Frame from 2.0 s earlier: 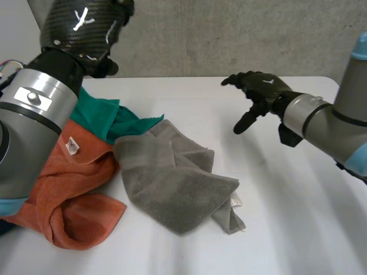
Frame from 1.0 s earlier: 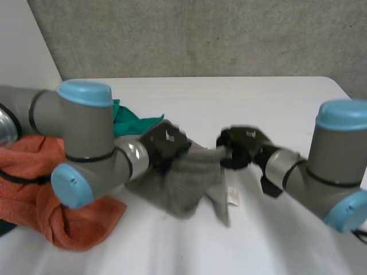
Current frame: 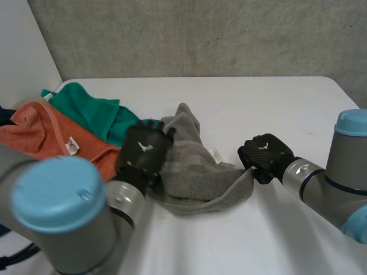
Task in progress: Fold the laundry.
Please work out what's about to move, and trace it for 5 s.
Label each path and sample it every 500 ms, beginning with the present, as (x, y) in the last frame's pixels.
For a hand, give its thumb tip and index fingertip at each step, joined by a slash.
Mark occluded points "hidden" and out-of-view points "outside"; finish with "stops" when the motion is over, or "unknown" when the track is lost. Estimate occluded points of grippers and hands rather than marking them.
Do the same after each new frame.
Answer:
gray towel: (195, 169) (188, 167) (190, 168) (193, 166) (189, 155) (205, 159) (206, 162) (208, 161) (211, 119) (218, 143) (122, 86)
left robot hand: (158, 188)/(173, 134) (120, 189)/(138, 158) (137, 187)/(149, 166) (144, 176)/(153, 159) (126, 127)/(132, 115) (124, 172)/(139, 133) (155, 205)/(167, 178) (165, 191)/(171, 178) (132, 85)/(136, 76) (108, 86)/(110, 77) outside
right robot hand: (255, 174)/(247, 168) (260, 171)/(253, 165) (258, 175)/(252, 169) (257, 177)/(251, 171) (267, 153)/(260, 148) (279, 119)/(273, 116) (276, 140)/(271, 137) (276, 143)/(271, 140) (311, 88)/(303, 85) (311, 80)/(306, 77) outside

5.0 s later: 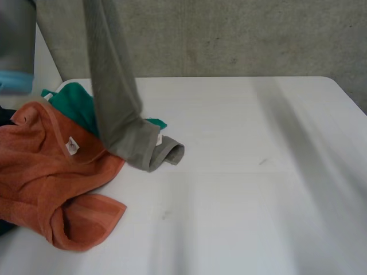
gray towel: (122, 86) (118, 95) (85, 101) (161, 125) (216, 99) (206, 55) (217, 143) (216, 140) (218, 129) (234, 148) (249, 167)
left robot hand: outside outside outside outside (111, 149)/(116, 139) outside (109, 145)/(113, 135) (103, 140)/(108, 128) (93, 129)/(98, 117) (120, 172)/(131, 150) (147, 216)/(164, 183)
right robot hand: outside (212, 146)/(198, 100) (134, 171)/(133, 144) (237, 122)/(224, 108) (299, 91)/(287, 77) (305, 72)/(294, 50) (293, 162)/(272, 131) (287, 143)/(271, 119) (299, 112)/(290, 99) (309, 117)/(298, 104) (319, 123)/(307, 108)

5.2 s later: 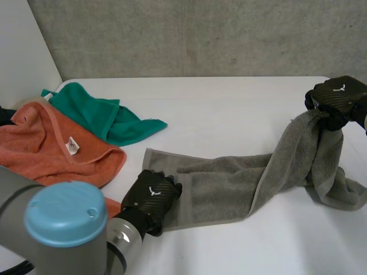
gray towel: (255, 175) (248, 158) (241, 140) (220, 71) (209, 63) (207, 145) (208, 144) (212, 143) (216, 145) (228, 159) (241, 171)
left robot hand: (158, 233)/(177, 197) (141, 182)/(153, 156) (124, 131)/(128, 115) (106, 76)/(110, 59) (111, 85)/(116, 61) (121, 178)/(133, 145) (121, 188)/(135, 163) (124, 169)/(136, 152) (119, 167)/(129, 152) (114, 174)/(123, 159) (120, 185)/(132, 164)
right robot hand: (323, 125)/(310, 110) (344, 112)/(333, 98) (366, 99)/(356, 86) (353, 59)/(342, 46) (327, 71)/(319, 58) (297, 150)/(289, 137) (295, 156)/(287, 142) (294, 161)/(287, 147) (305, 165)/(296, 150) (319, 176)/(305, 159) (312, 184)/(298, 167)

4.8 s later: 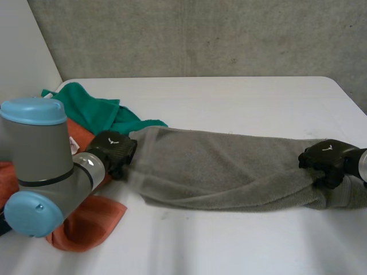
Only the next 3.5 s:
gray towel: (241, 171) (241, 172) (243, 147) (242, 134) (219, 87) (215, 103) (221, 140) (221, 142)
left robot hand: (122, 176)/(131, 160) (118, 198)/(135, 169) (105, 149)/(114, 132) (102, 136)/(107, 126) (109, 99)/(113, 89) (113, 115)/(117, 105) (114, 150)/(118, 139) (112, 156)/(116, 145)
right robot hand: (315, 184)/(300, 167) (308, 185)/(294, 168) (344, 148)/(329, 130) (349, 128)/(331, 111) (325, 94)/(313, 78) (319, 114)/(303, 89) (320, 153)/(300, 123) (315, 163)/(298, 145)

